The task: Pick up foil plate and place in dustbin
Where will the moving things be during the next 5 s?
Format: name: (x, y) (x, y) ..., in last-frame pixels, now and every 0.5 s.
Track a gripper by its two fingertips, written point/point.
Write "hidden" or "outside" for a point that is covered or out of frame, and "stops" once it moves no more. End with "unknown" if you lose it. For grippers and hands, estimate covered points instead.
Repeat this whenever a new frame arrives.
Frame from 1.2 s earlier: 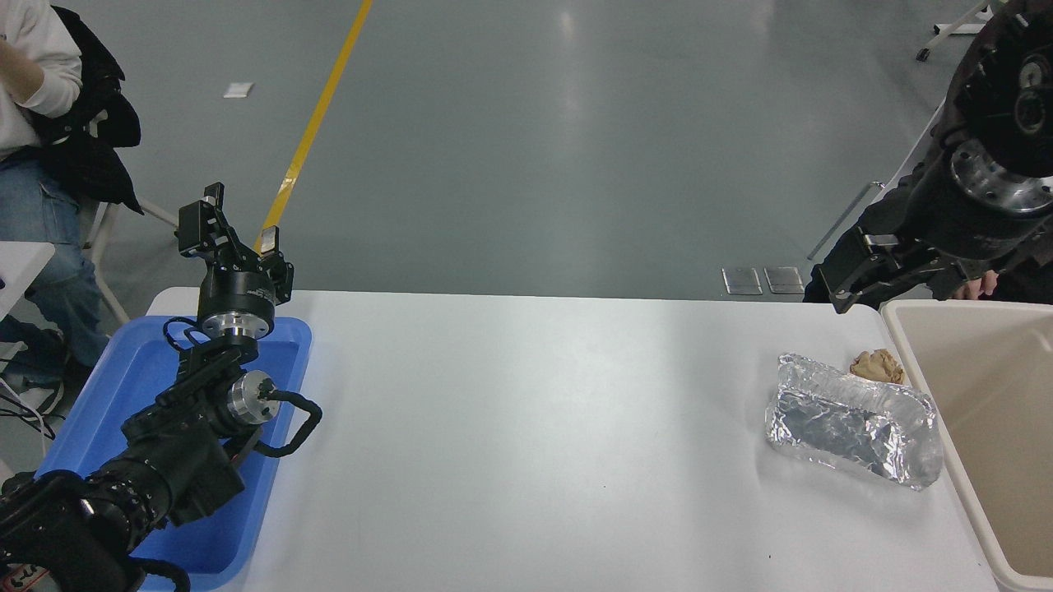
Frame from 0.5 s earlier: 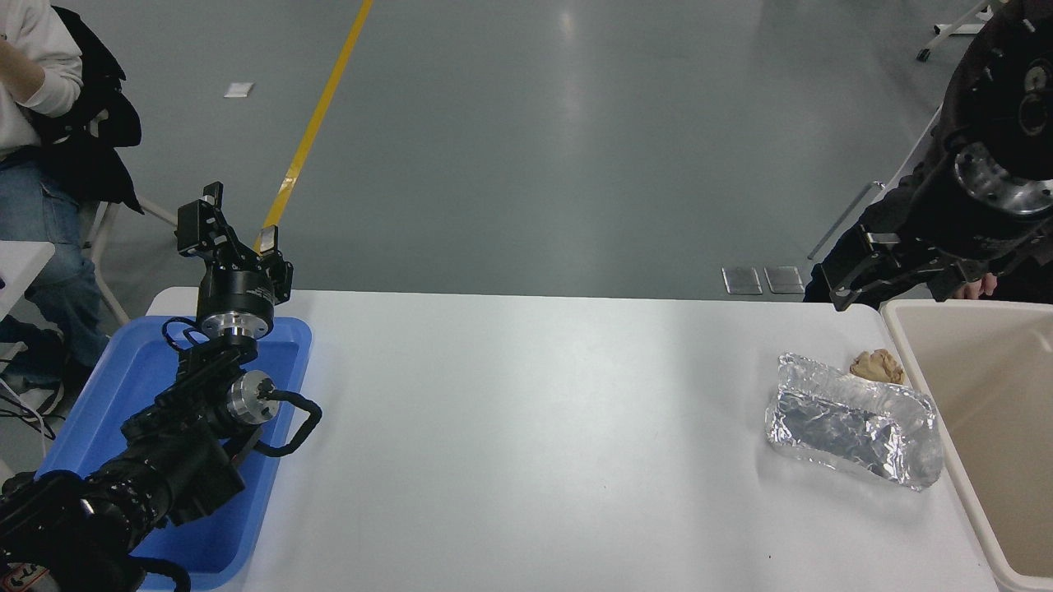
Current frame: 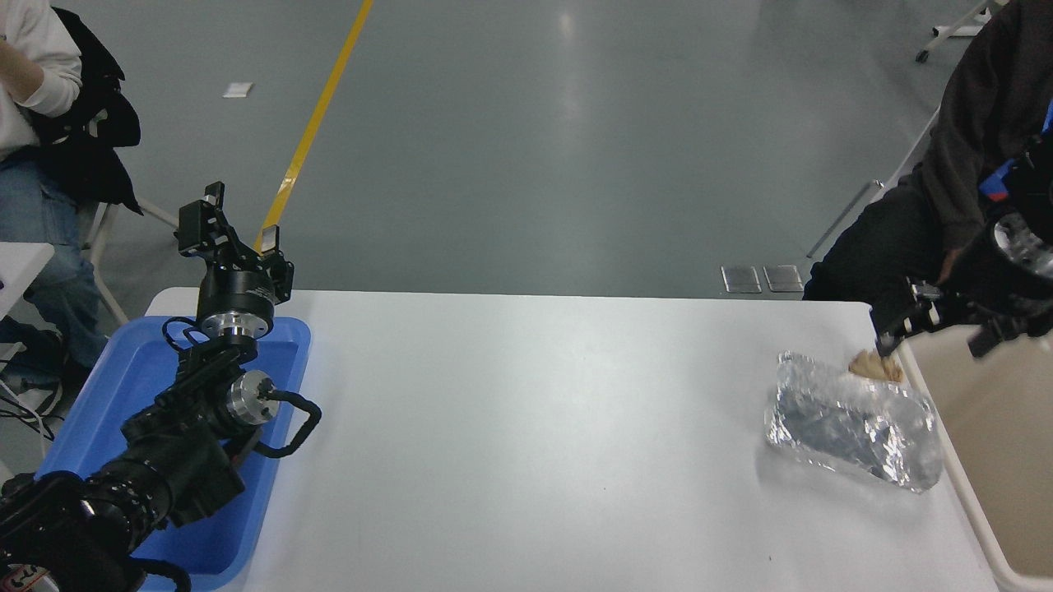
foil plate: (854, 421) (854, 421) (854, 421) (852, 420) (848, 418) (860, 405) (918, 304) (957, 233) (1003, 261) (1051, 312) (1050, 383)
robot's right gripper: (888, 354)/(975, 355) (919, 408)/(999, 416) (909, 426)/(984, 438) (919, 451)/(927, 452) (915, 450)/(915, 450) (942, 417)/(942, 417) (1021, 297)/(1021, 297) outside outside outside outside

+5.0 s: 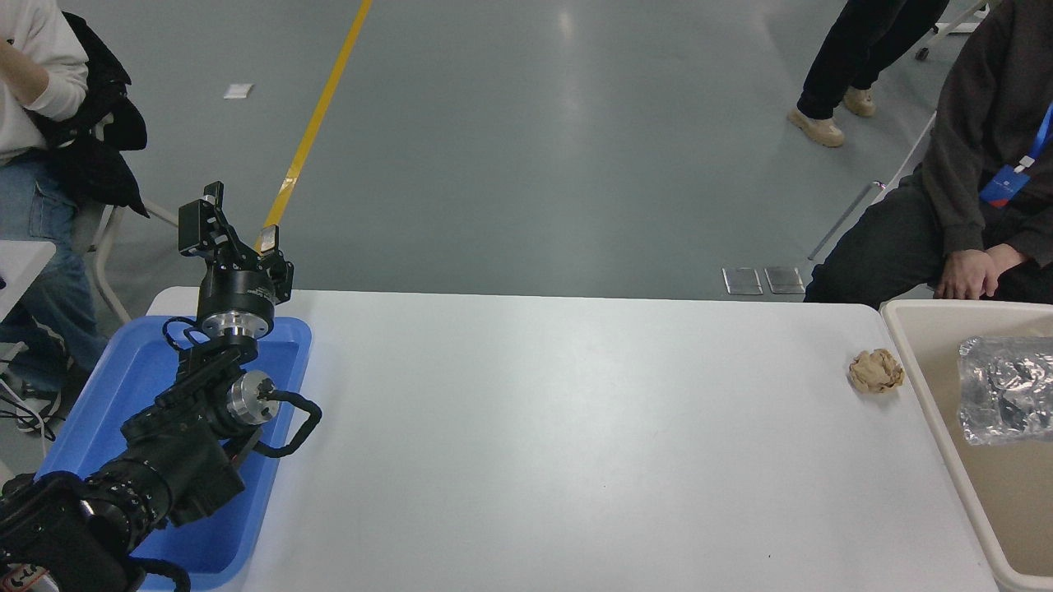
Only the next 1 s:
robot's right gripper: outside outside (978, 325)/outside

